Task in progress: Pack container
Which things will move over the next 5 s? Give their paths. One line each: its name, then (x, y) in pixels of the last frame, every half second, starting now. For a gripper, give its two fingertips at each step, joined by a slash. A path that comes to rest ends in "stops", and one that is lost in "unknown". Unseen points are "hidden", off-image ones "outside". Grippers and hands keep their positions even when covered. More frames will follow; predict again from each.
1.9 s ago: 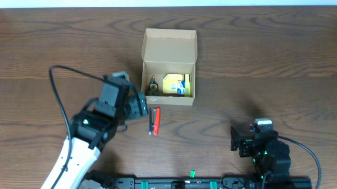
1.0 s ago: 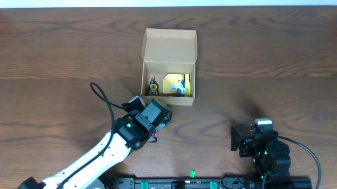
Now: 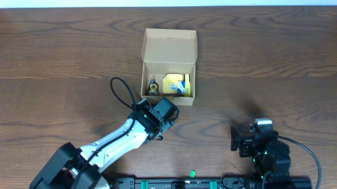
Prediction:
red and black stapler: hidden hidden hidden hidden hidden (147, 90) hidden (160, 83) stops
robot's left gripper: (147, 129)/(165, 120) (146, 130)/(162, 124) (150, 129)/(157, 126) (154, 127)/(158, 126) (139, 111)/(144, 109) (145, 77)/(150, 76) (153, 84)/(157, 84) (155, 88)/(160, 89) (156, 87)/(161, 87) stops

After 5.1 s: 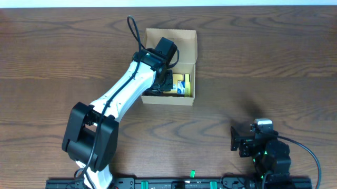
robot's left gripper: (154, 86)/(164, 87) (153, 84)/(166, 85) (148, 61)/(149, 61) (95, 73)/(100, 72) (77, 82)/(112, 79) (77, 81)/(113, 77) (72, 61)/(105, 52) (95, 49)/(96, 49) (113, 51)/(113, 51) (127, 49)/(127, 49) (144, 50)/(145, 50)
robot's right gripper: (232, 128)/(259, 126) (232, 128)/(259, 126) (232, 128)/(259, 126) (232, 128)/(259, 126) (232, 128)/(259, 126) (234, 121)/(261, 117) (233, 76)/(263, 72) (234, 59)/(236, 59) (221, 57)/(221, 57) (209, 55)/(209, 55) (205, 52)/(205, 52)

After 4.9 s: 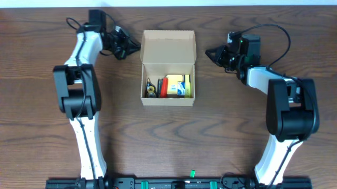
cardboard box with hinged lid: (168, 68) (168, 68) (168, 67) (168, 65) (168, 71) (168, 81) (168, 85) stops
robot's left gripper: (141, 48)/(141, 48) (147, 51)/(147, 50) (150, 48)/(150, 48) (150, 47)/(151, 47) (149, 49)/(149, 49) (143, 57)/(143, 56) (141, 73)/(141, 73) (147, 77)/(147, 77) (150, 75)/(150, 75) (145, 72)/(145, 72) (130, 62)/(131, 62)
robot's right gripper: (207, 52)/(207, 52) (195, 48)/(195, 48) (189, 43)/(189, 43) (186, 43)/(186, 43) (185, 39)/(185, 39) (185, 49)/(185, 49) (178, 69)/(178, 69) (175, 75)/(175, 75) (184, 79)/(184, 79) (180, 89)/(180, 89) (179, 90)/(179, 90)

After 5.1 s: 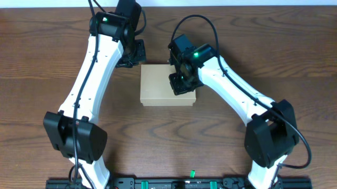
robot's left gripper: (130, 62)/(131, 62) (106, 65)/(134, 65) (91, 65)/(121, 66) (83, 111)/(114, 111) (82, 122)/(112, 123) (77, 126)/(108, 126) (86, 126)/(114, 132) (90, 129)/(116, 134) (85, 131)/(111, 132) stops
robot's right gripper: (179, 90)/(179, 90) (177, 85)/(184, 82) (188, 88)/(213, 75) (217, 122)/(244, 108) (221, 128)/(248, 116) (221, 128)/(248, 116) (221, 128)/(248, 116) (221, 128)/(248, 116) (220, 128)/(248, 116) (221, 128)/(248, 116) (231, 128)/(259, 121)

